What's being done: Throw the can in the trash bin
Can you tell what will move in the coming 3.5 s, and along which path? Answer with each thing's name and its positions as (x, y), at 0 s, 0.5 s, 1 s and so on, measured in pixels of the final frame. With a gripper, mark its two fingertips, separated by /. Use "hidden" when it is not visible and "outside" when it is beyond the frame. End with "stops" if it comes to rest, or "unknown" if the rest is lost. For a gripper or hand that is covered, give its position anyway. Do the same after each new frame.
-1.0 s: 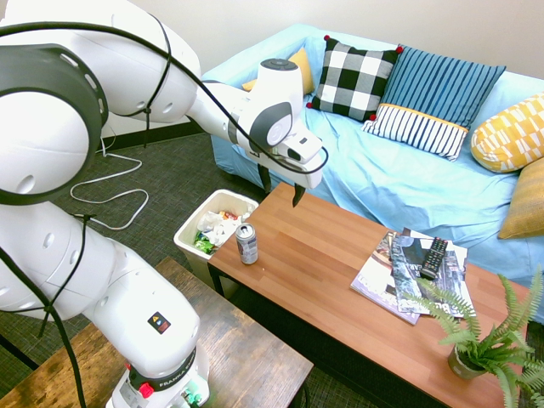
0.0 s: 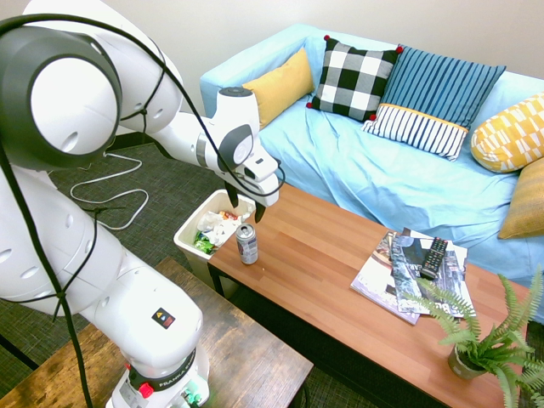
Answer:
silver drink can: (246, 244) (246, 244) (246, 244) (246, 244) (246, 242) (246, 236) (220, 209) (205, 203)
gripper: (259, 218)/(238, 205) (253, 234)/(234, 219) (255, 246)/(238, 232) (257, 251)/(239, 237) (255, 250)/(241, 238) (251, 244)/(243, 236) (223, 210)/(214, 206) (201, 201)/(193, 199)

